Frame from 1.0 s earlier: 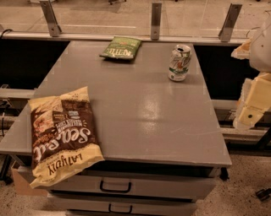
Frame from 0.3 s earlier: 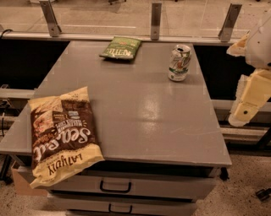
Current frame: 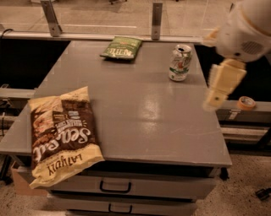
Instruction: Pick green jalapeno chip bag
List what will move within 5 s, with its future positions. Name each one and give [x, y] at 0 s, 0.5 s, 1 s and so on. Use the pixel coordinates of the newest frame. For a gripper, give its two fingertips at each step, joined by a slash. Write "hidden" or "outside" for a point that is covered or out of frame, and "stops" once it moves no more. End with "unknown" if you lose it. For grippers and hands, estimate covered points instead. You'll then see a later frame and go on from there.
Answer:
robot gripper: [208, 108]/[203, 42] [160, 83]/[160, 22] [136, 73]/[141, 17] [125, 71]/[134, 21] [110, 68]/[124, 27] [103, 66]/[119, 31] [102, 64]/[120, 35] [105, 62]/[120, 38] [112, 57]/[118, 45] [111, 46]/[114, 39] [104, 44]/[107, 38]

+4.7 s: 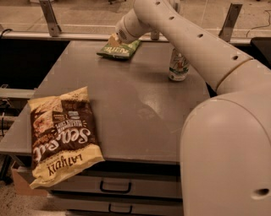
green jalapeno chip bag: [120, 48] [120, 48] [120, 48] [120, 48] [119, 48] [118, 47] [117, 47] [116, 47] [115, 45] [110, 38] [97, 24]
robot gripper: [110, 43]/[113, 37] [101, 45]/[104, 39] [103, 48]/[104, 40] [105, 54]/[111, 42] [105, 59]/[117, 41] [105, 62]/[121, 40] [108, 62]/[121, 42] [113, 58]/[119, 45] [116, 51]/[118, 44] [112, 39]/[113, 34] [103, 20]/[104, 16]

